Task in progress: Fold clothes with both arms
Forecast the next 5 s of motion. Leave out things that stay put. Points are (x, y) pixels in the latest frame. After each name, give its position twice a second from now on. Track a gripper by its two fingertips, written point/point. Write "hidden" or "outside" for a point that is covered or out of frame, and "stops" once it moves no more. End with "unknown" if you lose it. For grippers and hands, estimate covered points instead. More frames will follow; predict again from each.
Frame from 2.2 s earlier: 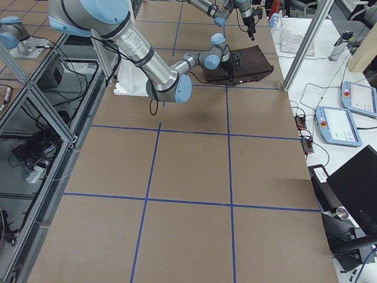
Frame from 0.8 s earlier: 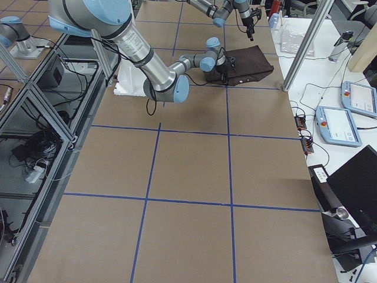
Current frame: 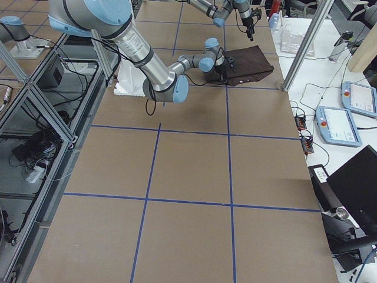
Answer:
dark brown shirt: (238, 65) (237, 66) (225, 76) (213, 85) (210, 86) (207, 87) stops
robot's right gripper: (226, 84)/(226, 84) (226, 82)/(226, 82) (211, 88)/(211, 88) (188, 97)/(188, 97) (183, 102)/(183, 102) (182, 94)/(182, 99) (176, 83)/(176, 92) (169, 89)/(170, 95) (168, 91)/(168, 95) (169, 93)/(169, 93) (169, 99)/(169, 99)

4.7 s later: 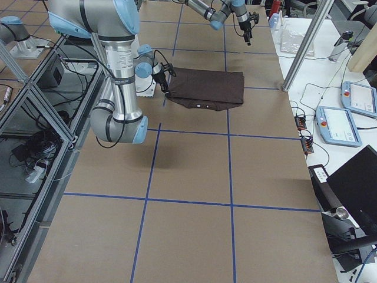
robot's left gripper: (250, 40)/(249, 47) (250, 40)/(248, 47) (249, 41)/(248, 48) (235, 51)/(234, 56) (202, 60)/(203, 63) (183, 69)/(185, 70) (179, 70)/(180, 71) (174, 70)/(175, 71) (170, 71)/(171, 73) stops
robot's right gripper: (169, 95)/(169, 95) (168, 101)/(168, 101) (170, 95)/(169, 100) (174, 85)/(172, 96) (180, 82)/(177, 94) (183, 82)/(179, 95) stops

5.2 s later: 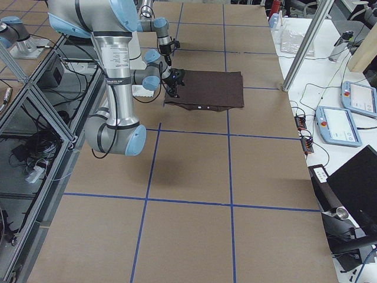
dark brown shirt: (204, 90) (204, 90) (204, 90) (204, 90) (204, 90) (204, 89) (205, 88) (205, 87) (199, 84) (193, 81) (196, 82)
robot's left gripper: (170, 72)/(170, 72) (170, 72)/(170, 72) (170, 72)/(170, 72) (170, 72)/(170, 72) (170, 72)/(170, 72) (170, 72)/(170, 72) (170, 72)/(170, 72) (169, 64)/(169, 64) (163, 40)/(163, 40) (172, 43)/(172, 43) (191, 50)/(191, 50)
robot's right gripper: (184, 86)/(179, 97) (183, 95)/(178, 104) (180, 97)/(175, 106) (179, 98)/(174, 106) (178, 98)/(175, 103) (178, 97)/(175, 101) (177, 99)/(176, 99) (177, 93)/(177, 94) (169, 77)/(168, 78) (176, 76)/(176, 77) (198, 81)/(197, 81)

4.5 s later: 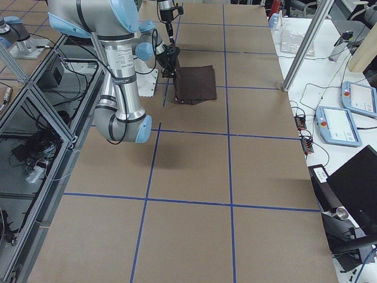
dark brown shirt: (193, 81) (196, 82) (200, 83) (200, 84) stops
robot's left gripper: (171, 43)/(171, 43) (190, 49)/(190, 49) (205, 55)/(205, 55) (211, 62)/(211, 62) (212, 60)/(213, 63) stops
robot's right gripper: (175, 76)/(174, 77) (196, 80)/(196, 81) (209, 91)/(209, 92) (211, 95)/(210, 96) (212, 89)/(210, 93) (211, 76)/(207, 86) (203, 79)/(202, 88) (203, 84)/(204, 92) (215, 89)/(217, 96) (230, 94)/(232, 102) (235, 89)/(235, 99)

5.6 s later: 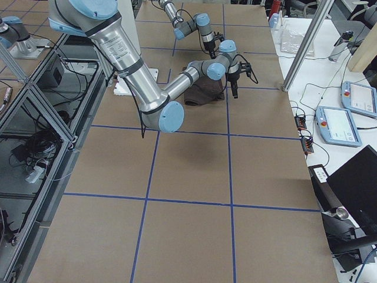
robot's left gripper: (214, 64)/(215, 67) (214, 66)/(215, 68) (215, 67)/(215, 67) (216, 66)/(216, 66) (218, 64)/(218, 64) (222, 57)/(223, 61) (223, 54)/(223, 60) (223, 54)/(223, 60) (223, 54)/(223, 60) (223, 54)/(223, 60) (221, 48)/(220, 53)
robot's right gripper: (235, 88)/(236, 98) (235, 89)/(236, 99) (235, 90)/(236, 100) (235, 90)/(236, 100) (235, 90)/(236, 100) (231, 87)/(232, 97) (219, 86)/(221, 94) (215, 89)/(217, 96) (223, 97)/(226, 103) (233, 106)/(238, 113) (239, 113)/(244, 123)

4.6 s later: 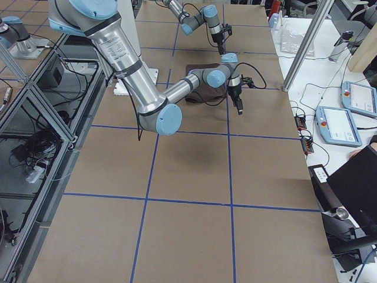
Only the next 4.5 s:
robot's left gripper: (223, 54)/(223, 59) (221, 43)/(219, 49) (225, 16)/(221, 23) outside/(216, 2) outside outside outside stops
robot's right gripper: (235, 107)/(240, 114) (239, 117)/(245, 128) (232, 148)/(240, 163) (201, 182)/(205, 202) (189, 180)/(190, 201) (186, 175)/(186, 195) stops

